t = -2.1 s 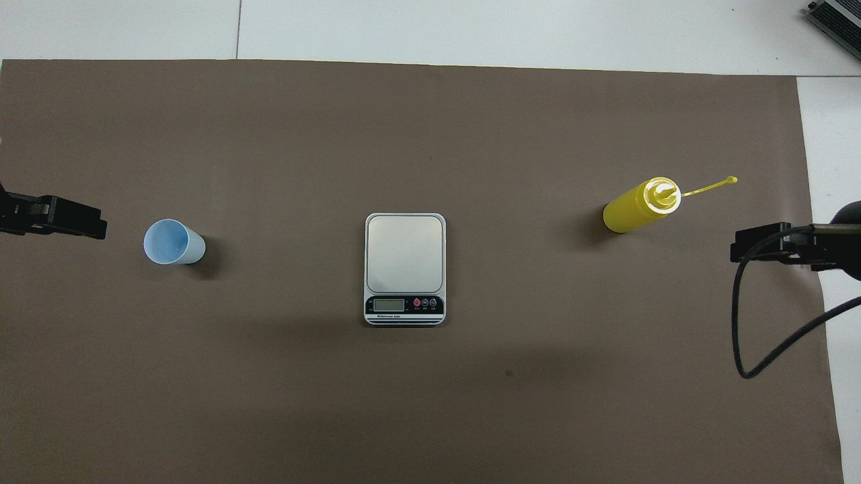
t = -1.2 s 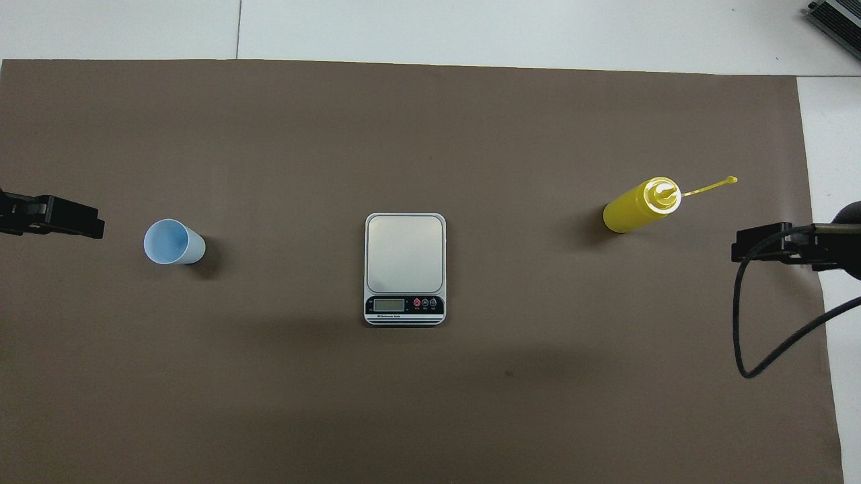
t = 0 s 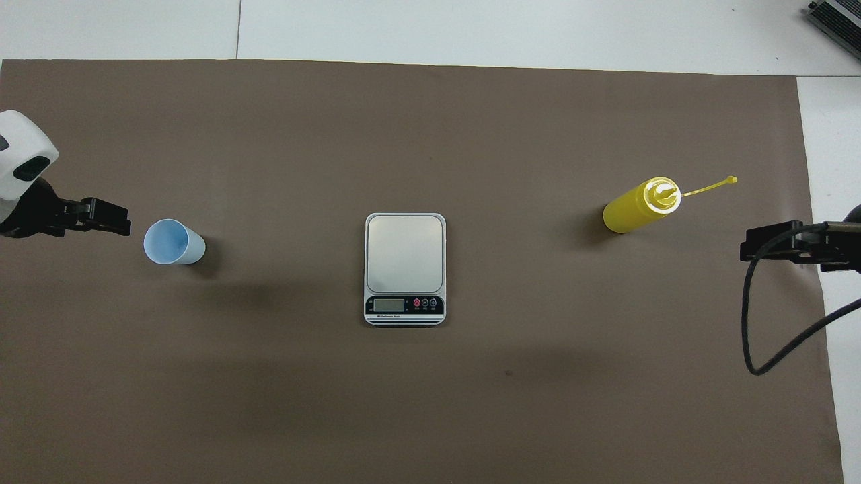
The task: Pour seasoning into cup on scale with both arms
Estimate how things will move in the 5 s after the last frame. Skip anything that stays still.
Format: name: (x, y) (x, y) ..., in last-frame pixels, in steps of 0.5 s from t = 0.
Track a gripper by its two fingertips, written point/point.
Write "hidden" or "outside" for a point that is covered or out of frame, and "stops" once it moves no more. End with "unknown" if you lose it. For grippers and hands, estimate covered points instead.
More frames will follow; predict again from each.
blue cup: (174, 242) (174, 242) (174, 242) (174, 242) (174, 242) (174, 247) (180, 233) (192, 200) (302, 196) (394, 224) (399, 241)
robot's left gripper: (123, 222)/(59, 223) (135, 235)/(76, 237) (129, 228)/(73, 234) (153, 239)/(101, 252) (176, 247)/(128, 260) (167, 250)/(141, 257) (144, 244)/(142, 245) (151, 212)/(149, 213) (255, 201)/(252, 202) (361, 223)/(359, 224) (381, 247)/(379, 248)
robot's right gripper: (824, 261)/(747, 251) (834, 262)/(757, 251) (836, 262)/(758, 251) (839, 263)/(761, 252) (839, 263)/(761, 252) (839, 264)/(761, 253) (840, 264)/(762, 252) stops

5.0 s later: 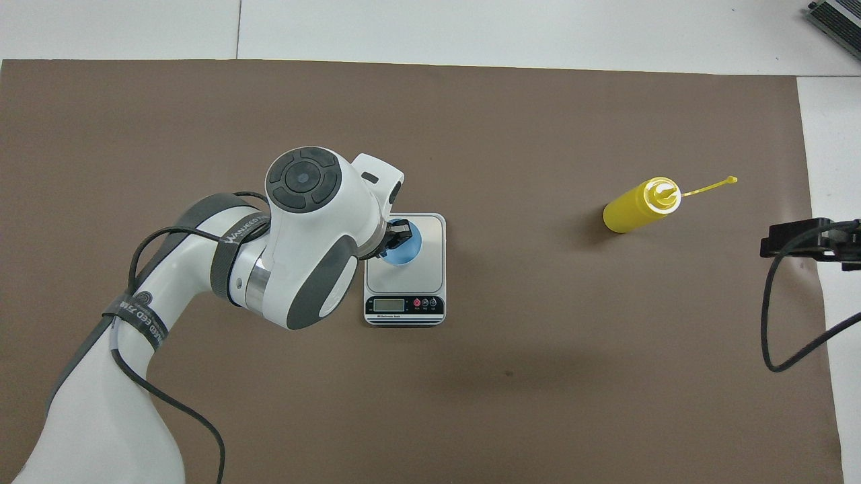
robot's left gripper: (380, 248)/(378, 248) (378, 253)/(376, 253) (388, 259)/(387, 260) (385, 258)/(383, 259) (394, 241)/(358, 252) (354, 212)/(297, 231) (284, 226)/(217, 239) (233, 226)/(163, 234) (155, 237)/(84, 235) (80, 255)/outside (84, 251)/(3, 241)
robot's right gripper: (846, 260)/(768, 248) (846, 259)/(768, 247) (860, 260)/(783, 245) outside/(788, 246) outside/(787, 246) outside/(786, 246) outside/(786, 246) outside/(784, 248) outside/(797, 269) outside/(811, 285) (842, 252)/(794, 281)

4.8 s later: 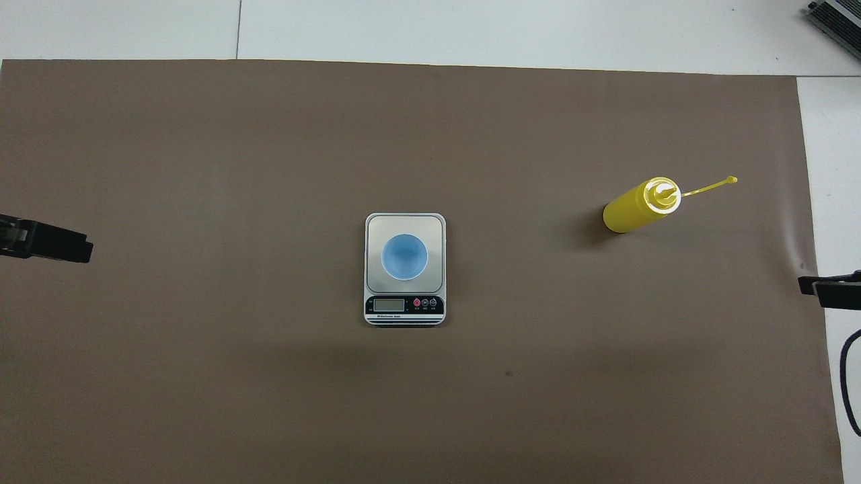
robot's left gripper: (85, 252)/(4, 242) (83, 249)/(1, 240) (78, 254)/outside (82, 257)/(1, 248) (87, 259)/(7, 251) (79, 262)/(0, 255) (69, 264)/outside (69, 260)/outside (91, 261)/(16, 254) stops
robot's right gripper: (854, 254)/(801, 281) (810, 247)/(768, 279) (778, 249)/(742, 284) (759, 249)/(728, 286) (717, 245)/(691, 283) (674, 235)/(649, 271) (667, 203)/(638, 237) (666, 185)/(637, 216) (640, 182)/(612, 214) (640, 174)/(611, 205) (633, 172)/(603, 203)

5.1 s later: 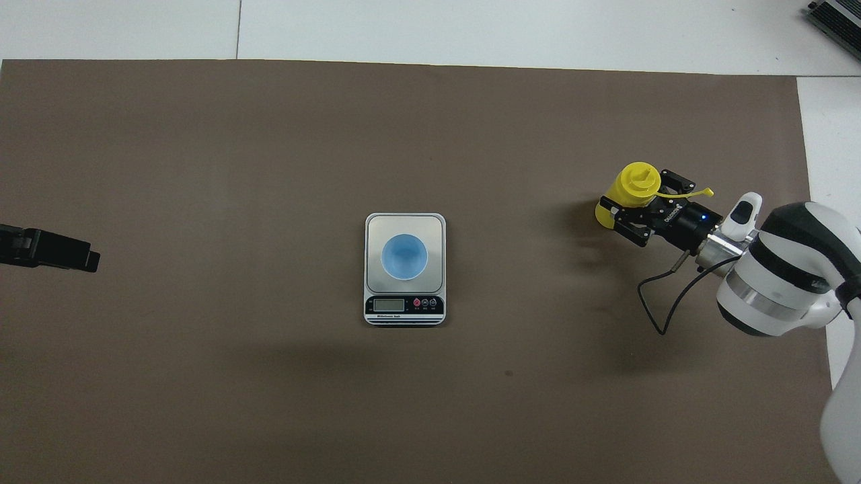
yellow squeeze bottle: (628, 195) (626, 187) (619, 178) (618, 169) (579, 176) (569, 179) (531, 190) (507, 195) (491, 206) (487, 211) (485, 216)
robot's right gripper: (630, 171)/(602, 201) (621, 168)/(603, 185) (604, 159)/(586, 175) (607, 150)/(589, 170) (570, 158)/(553, 180) (537, 164)/(525, 191) (513, 171)/(508, 200) (495, 175)/(499, 203) (473, 192)/(482, 216) (477, 196)/(489, 219) (472, 203)/(484, 226)

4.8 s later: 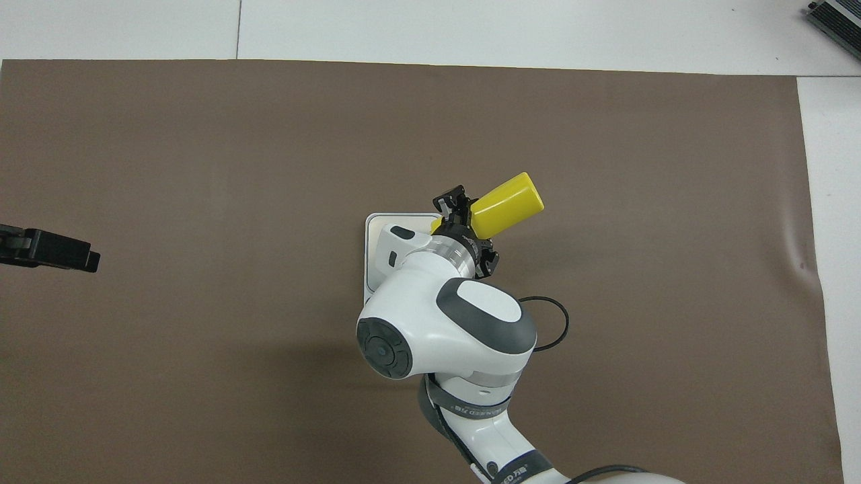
yellow squeeze bottle: (486, 215) (483, 219) (483, 219) (485, 218) (486, 218) (502, 218) (512, 214) (533, 202) (566, 186) (602, 180) (608, 194)
robot's right gripper: (472, 203)/(485, 225) (472, 202)/(485, 225) (472, 202)/(485, 225) (472, 201)/(485, 223) (471, 200)/(483, 224) (490, 197)/(495, 225) (499, 193)/(497, 222) (517, 189)/(510, 218) (546, 171)/(535, 200) (587, 162)/(578, 189) (594, 183)/(582, 207)

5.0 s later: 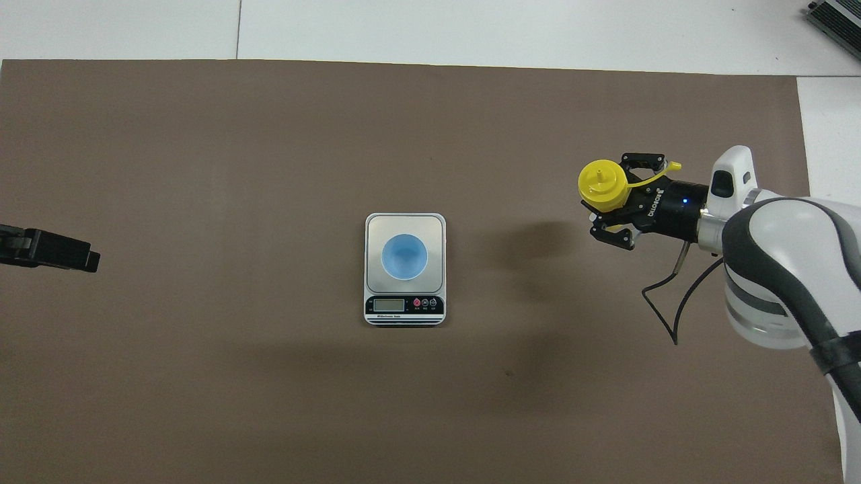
yellow squeeze bottle: (608, 195) (631, 218) (640, 227) (648, 234) (644, 235) (647, 236) (653, 246) stops
robot's left gripper: (86, 262)/(11, 256) (83, 255)/(4, 254) (89, 246)/(10, 249) (88, 244)/(10, 247) (86, 246)/(8, 249) (75, 245)/outside stops
robot's right gripper: (596, 185)/(584, 209) (617, 199)/(603, 220) (627, 208)/(613, 229) (633, 214)/(619, 235) (647, 208)/(622, 247) (657, 206)/(629, 251) (665, 226)/(646, 273) (680, 240)/(668, 288) (713, 228)/(705, 279) (750, 206)/(740, 262) (765, 173)/(752, 236)

